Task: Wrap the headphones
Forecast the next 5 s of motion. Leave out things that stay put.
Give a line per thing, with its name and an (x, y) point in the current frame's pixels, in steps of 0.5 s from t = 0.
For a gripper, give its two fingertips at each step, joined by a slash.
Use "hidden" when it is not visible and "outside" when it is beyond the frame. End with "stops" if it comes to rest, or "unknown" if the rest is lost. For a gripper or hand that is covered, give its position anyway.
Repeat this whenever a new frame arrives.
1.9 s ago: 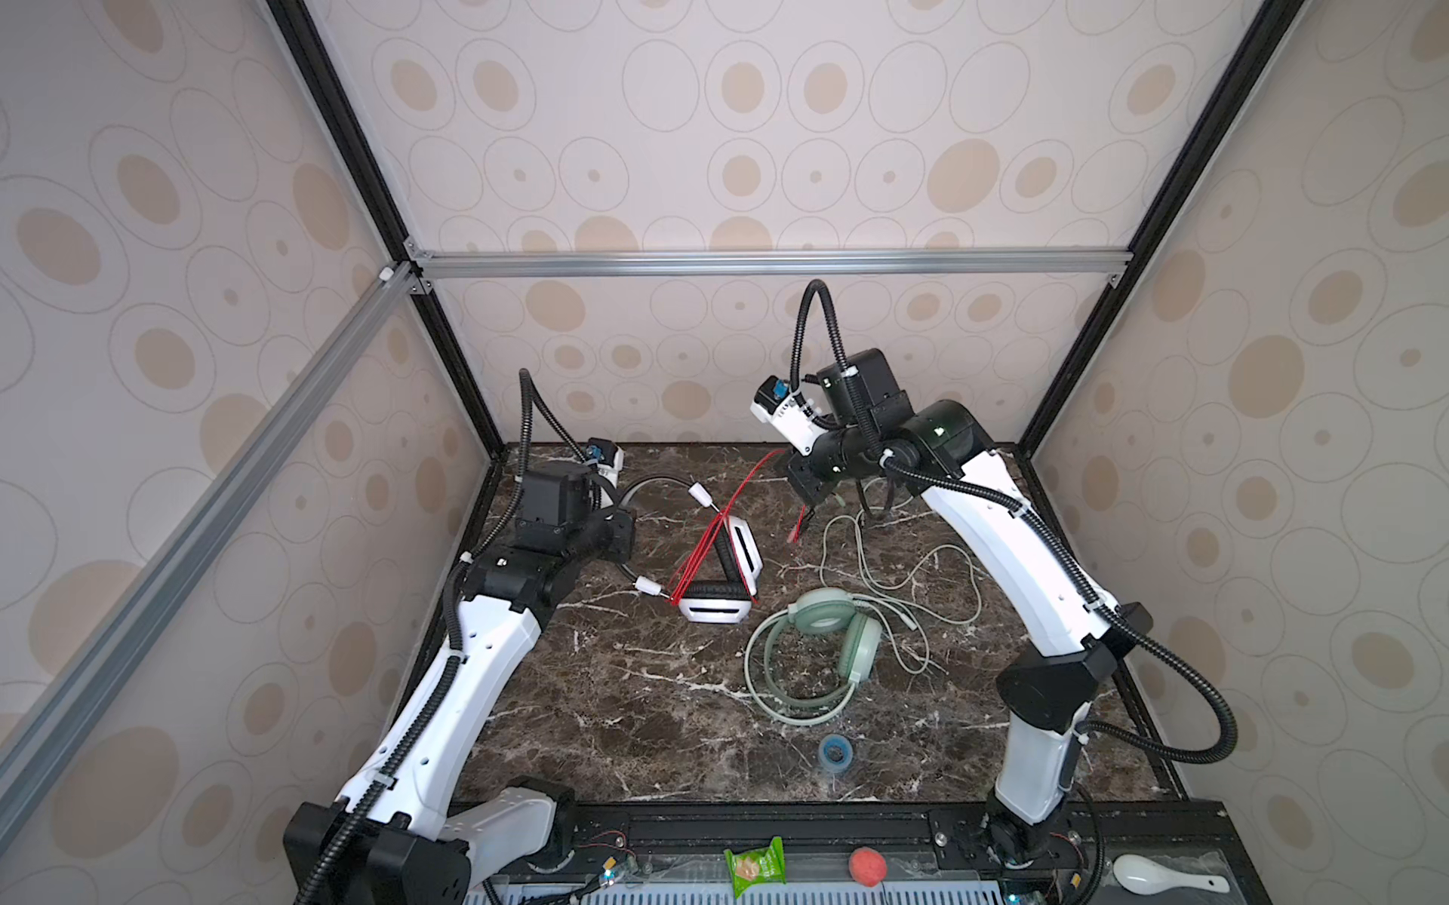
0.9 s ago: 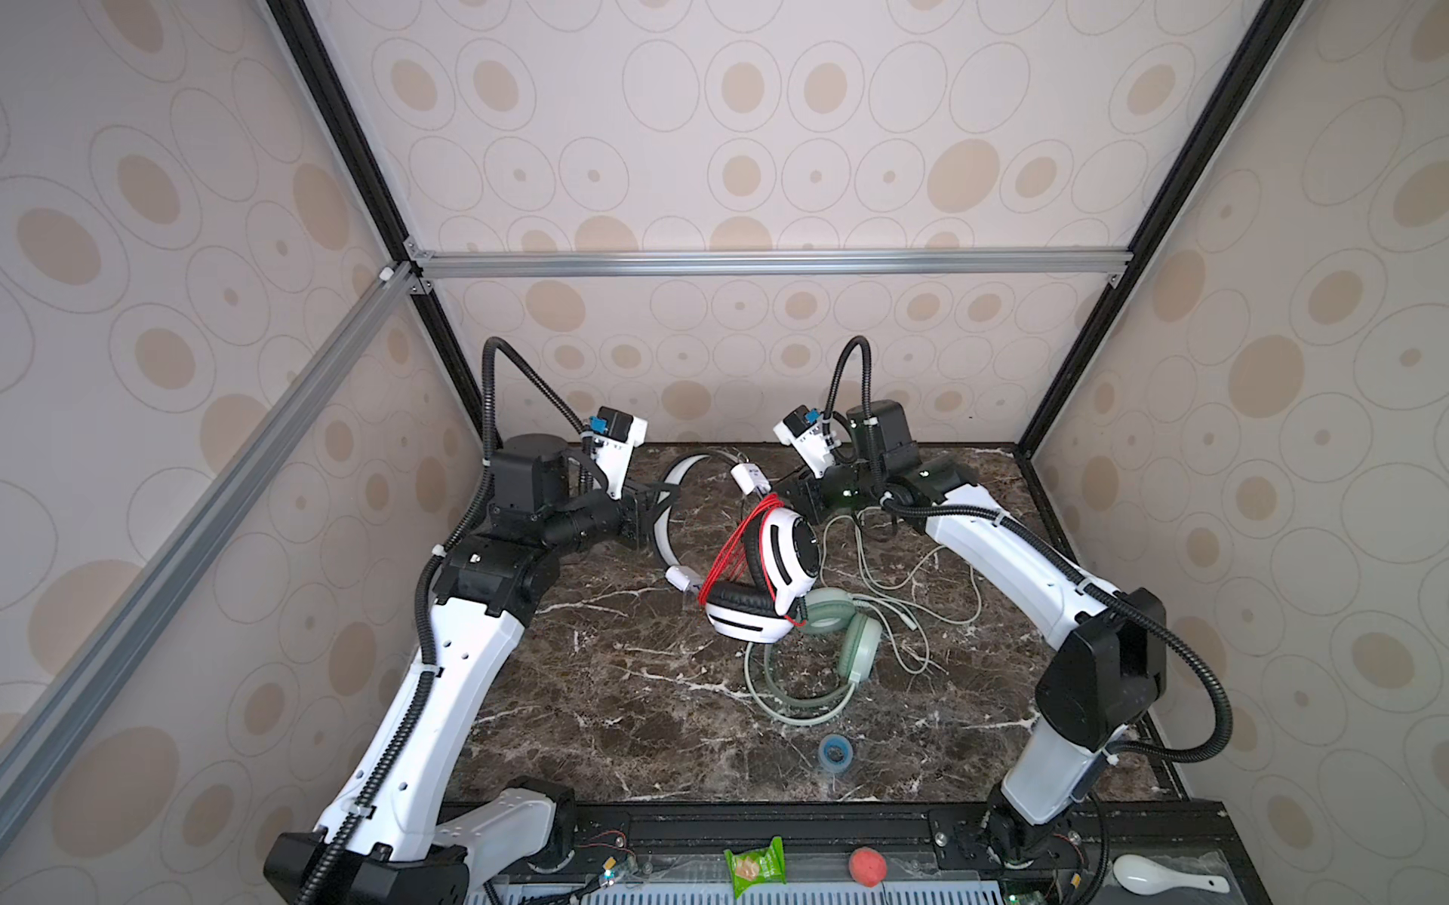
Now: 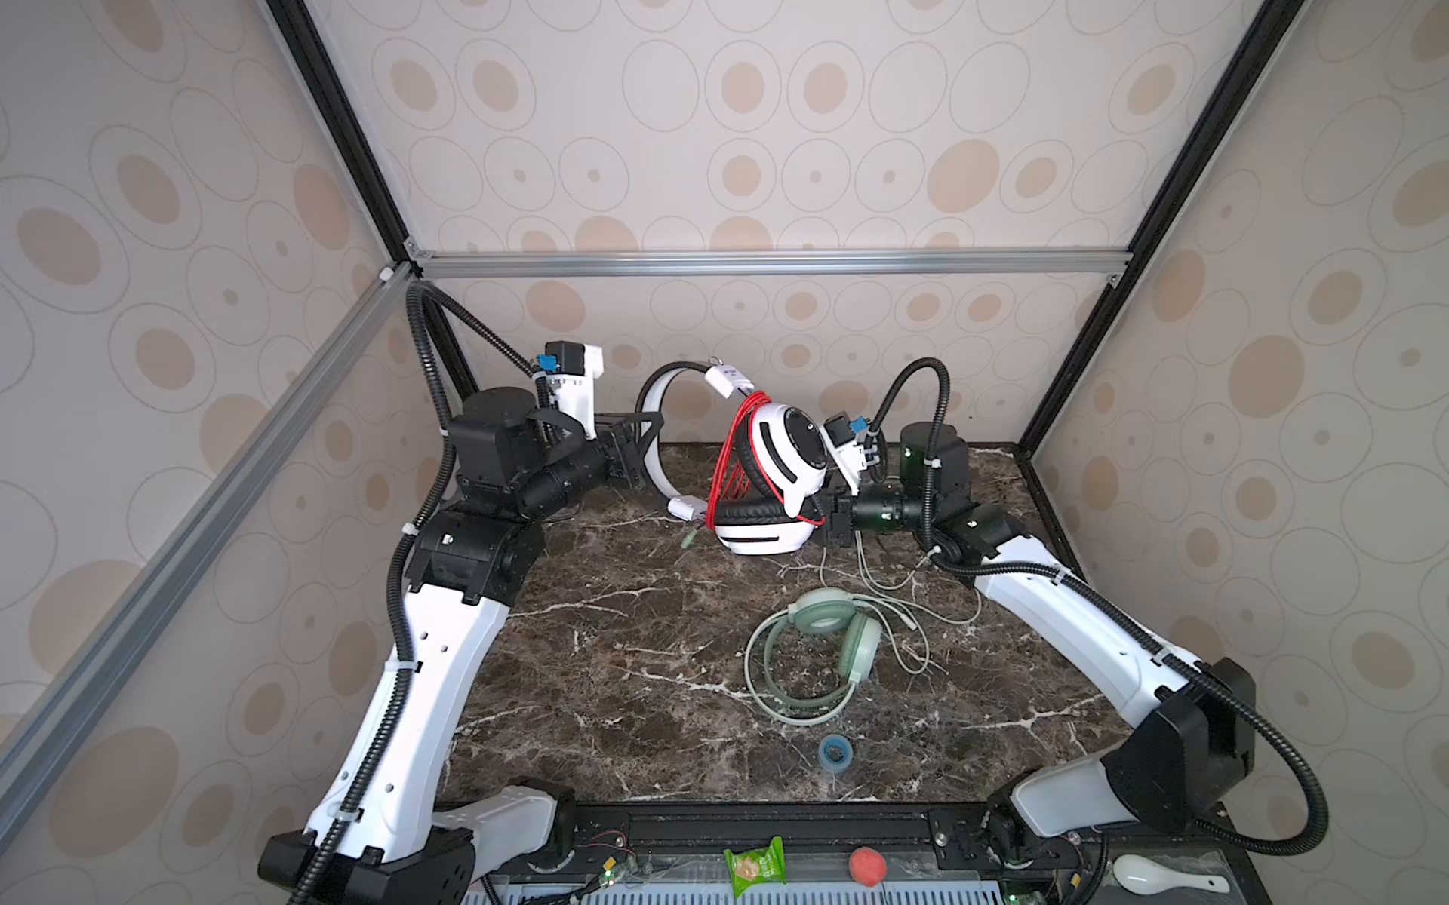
white and black headphones with red cable: (745, 466) (745, 452) (743, 441) (711, 413) (697, 398) (720, 412) (740, 425) (742, 428) stops
robot's left gripper: (663, 420)/(664, 420) (660, 411)/(661, 411) (652, 399)/(653, 399) (617, 390)/(618, 390) (589, 385)/(590, 384) (622, 392)/(623, 392) (658, 391)/(659, 390) (666, 392)/(667, 392) (674, 393)/(675, 392) (658, 393)/(660, 393) (652, 396)/(653, 396)
robot's right gripper: (769, 513)/(777, 500) (754, 528)/(761, 510) (748, 550)/(749, 546) (770, 554)/(773, 551) (800, 550)/(806, 548) (772, 500)/(782, 487) (756, 517)/(762, 505) (740, 514)/(746, 501) (738, 505)/(739, 504) (774, 506)/(774, 506) (828, 510)/(830, 511)

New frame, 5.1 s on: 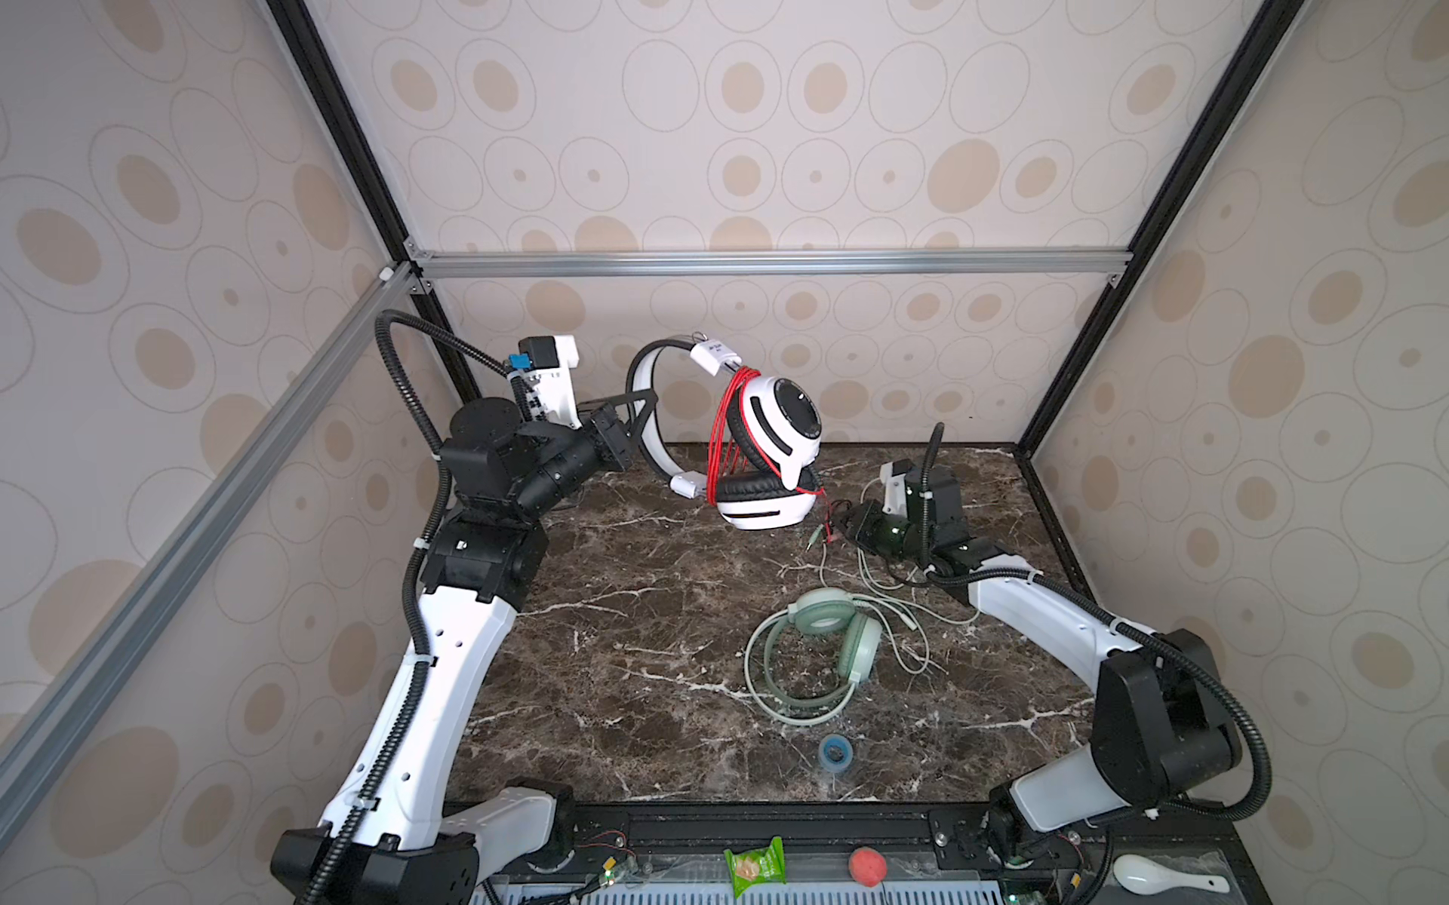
white and black headphones with red cable: (743, 439) (720, 419) (713, 414) (716, 396) stops
robot's left gripper: (652, 395)/(653, 395) (642, 372)/(643, 372) (635, 363)/(636, 363) (638, 353)/(638, 353) stops
robot's right gripper: (835, 519)/(837, 520) (853, 533)/(859, 537) (805, 521)/(820, 522) (753, 512)/(765, 498) (728, 523)/(740, 508) (729, 547)/(738, 530) (730, 563)/(738, 545) (738, 562)/(748, 544) (743, 562)/(754, 543) (738, 542)/(748, 522) (734, 540)/(741, 527)

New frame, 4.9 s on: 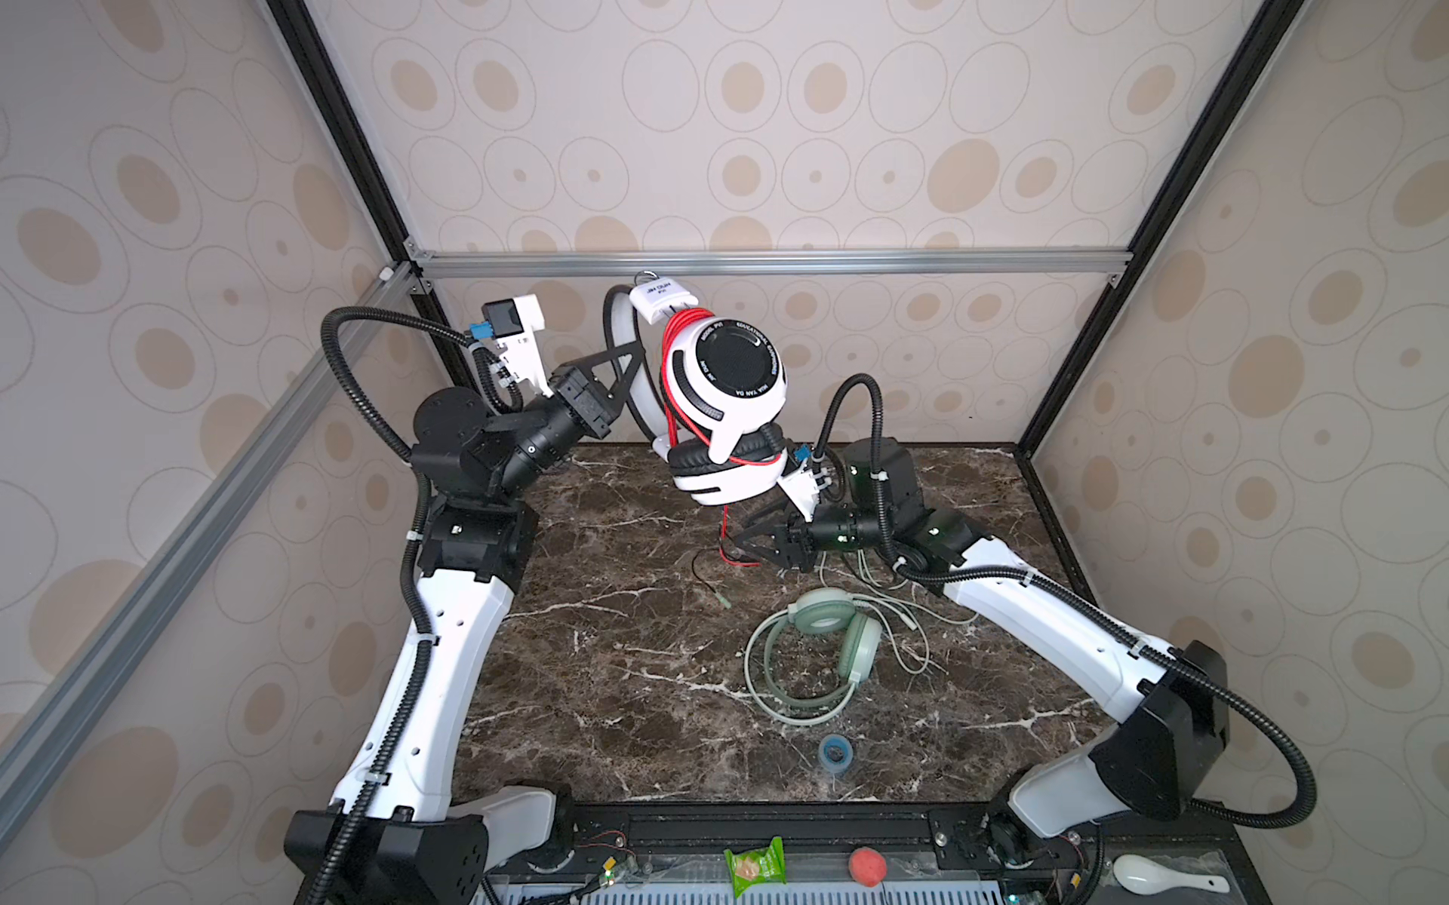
white and black headphones with red cable: (711, 394) (710, 394) (709, 393) (707, 391) (705, 388) (702, 381) (714, 379) (728, 376) (731, 379) stops
robot's left gripper: (640, 350)/(641, 349) (640, 349)/(641, 349) (641, 346)/(642, 346) (642, 349)/(642, 349) (640, 350)/(641, 350) (640, 360)/(641, 360) (646, 362)/(647, 361) (659, 363)/(660, 362) (662, 369)/(663, 369) (668, 372)/(668, 372) (673, 374)/(674, 374)
robot's right gripper: (734, 540)/(741, 526) (728, 549)/(734, 536) (719, 551)/(725, 538) (711, 548)/(718, 532) (690, 549)/(698, 530) (669, 542)/(678, 524) (664, 535)/(672, 521) (663, 515)/(671, 505) (664, 497)/(671, 490) (656, 504)/(664, 496) (658, 495)/(659, 494)

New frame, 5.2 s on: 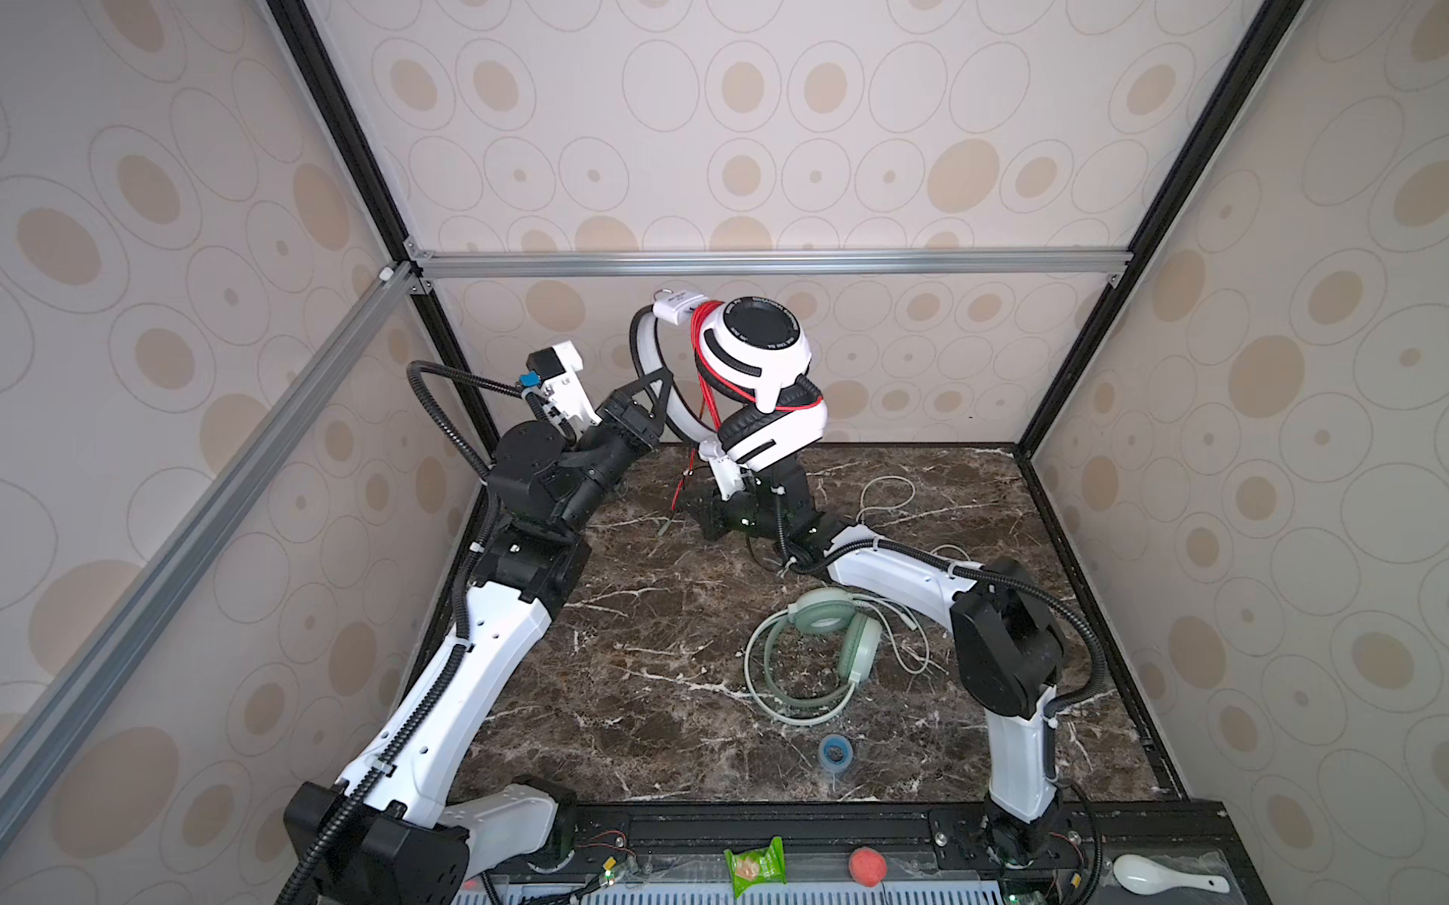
white and black headphones with red cable: (743, 378) (724, 373) (699, 369) (693, 371) (691, 373) (681, 377) (623, 378) (608, 376) (604, 334) (620, 333) (636, 331)
robot's left gripper: (671, 374)/(671, 374) (639, 378)/(639, 377) (594, 372)/(594, 371) (585, 373)/(586, 372) (588, 376)/(588, 375) (578, 378)/(579, 377) (496, 392)/(497, 391) (504, 405)/(505, 404) (516, 339)/(517, 338) (530, 313)/(531, 313) (549, 313)/(549, 312)
robot's right gripper: (676, 497)/(677, 497) (712, 505)/(713, 505) (737, 516)/(740, 515) (764, 517)/(775, 516) (785, 516)/(806, 516) (799, 520)/(820, 512) (813, 519)/(814, 519) (864, 513)/(865, 513) (846, 536)/(870, 531) (768, 497)/(796, 471) (731, 492)/(743, 465)

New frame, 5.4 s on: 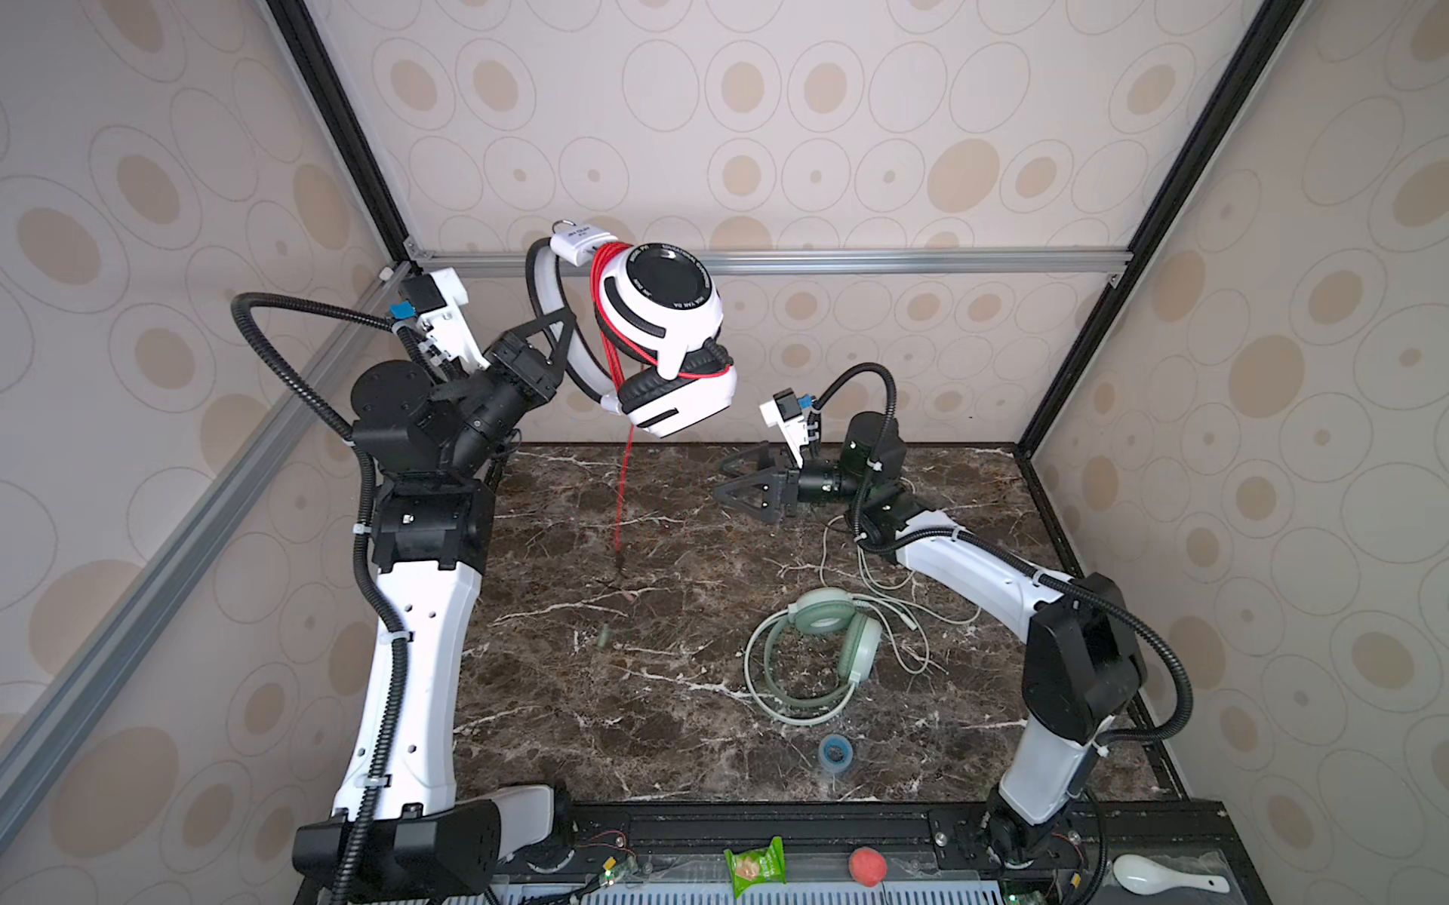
white and black headphones with red cable: (648, 330) (655, 333) (663, 335) (665, 322) (658, 314) (655, 312) (659, 312) (655, 310) (654, 308) (639, 301) (660, 362)
robot's left gripper: (571, 317)/(571, 316) (571, 320)/(571, 319) (589, 332)/(589, 331) (592, 327)/(593, 326) (586, 319)/(586, 318) (586, 319)/(586, 318) (594, 322)/(595, 321) (596, 322)/(597, 321) (594, 323)/(595, 322) (570, 333)/(570, 332) (568, 366)/(568, 366)
robot's right gripper: (715, 494)/(714, 470) (656, 475)/(669, 444) (670, 516)/(688, 500) (682, 546)/(688, 541) (672, 554)/(684, 543) (667, 551)/(689, 533) (665, 548)/(686, 528) (656, 535)/(673, 523) (660, 520)/(661, 518) (691, 589)/(691, 589) (700, 620)/(700, 619)

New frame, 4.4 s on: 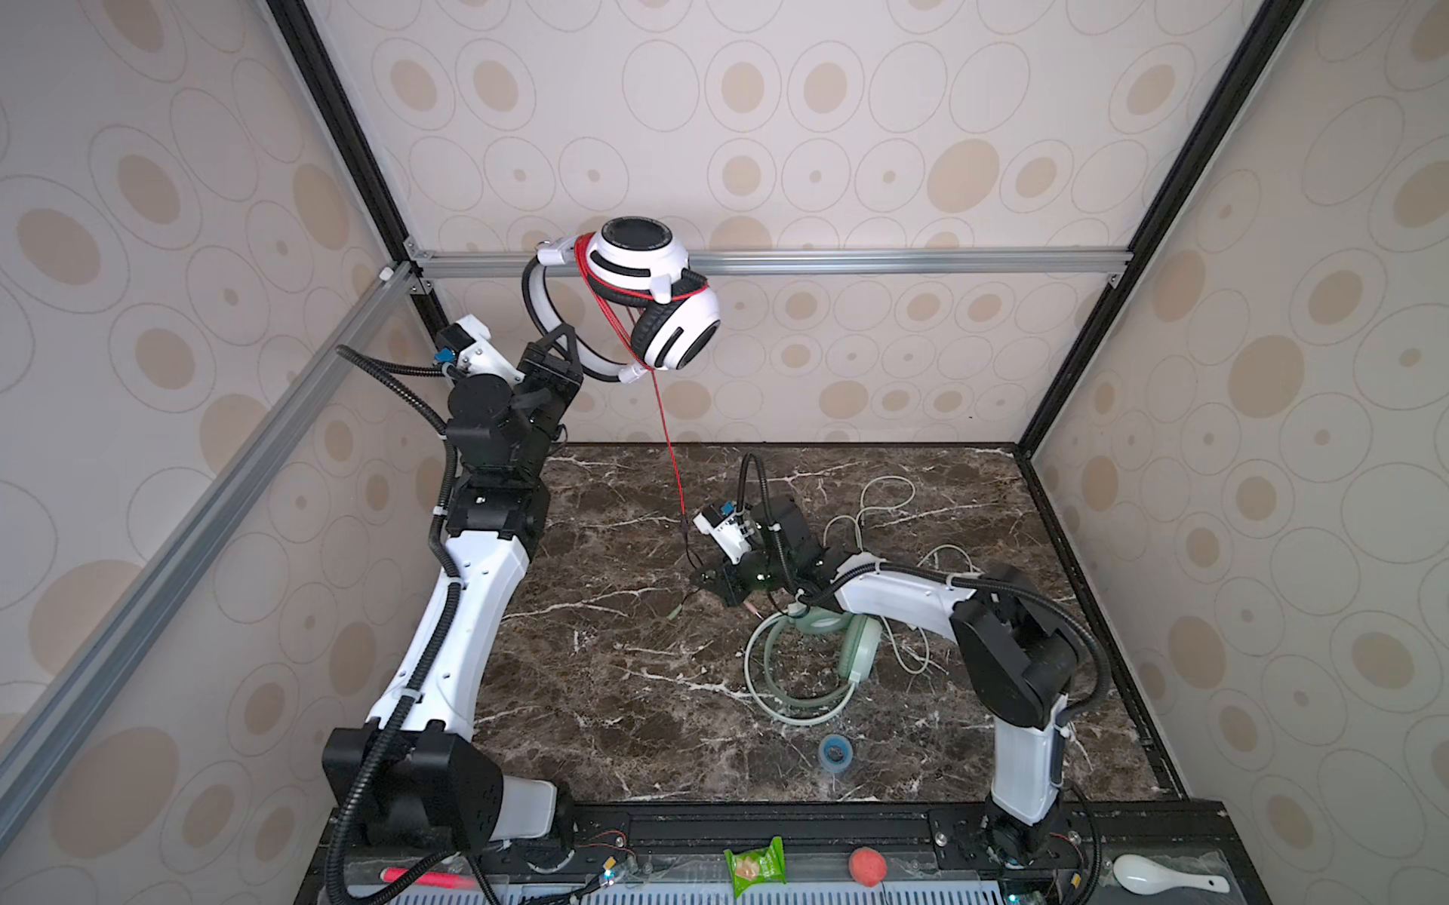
white and black headphones with red cable: (636, 294) (657, 348) (682, 449) (709, 536) (726, 517) (731, 452) (713, 375) (702, 354) (695, 341) (694, 381) (703, 436)
robot's left gripper: (570, 329)/(571, 328) (569, 363)/(570, 362) (597, 432)/(598, 432) (633, 490)/(634, 490) (645, 482)/(646, 482) (646, 422)/(647, 422) (625, 350)/(626, 350) (604, 343)/(605, 343) (588, 348)/(589, 346) (595, 382)/(596, 381) (606, 427)/(607, 427)
robot's right gripper: (690, 579)/(690, 579) (701, 623)/(701, 623) (695, 516)/(695, 516) (760, 432)/(760, 432) (785, 472)/(785, 472) (752, 455)/(754, 453) (738, 428)/(740, 426) (707, 439)/(709, 438) (703, 462)/(705, 460) (692, 475)/(694, 473) (694, 488)/(696, 486)

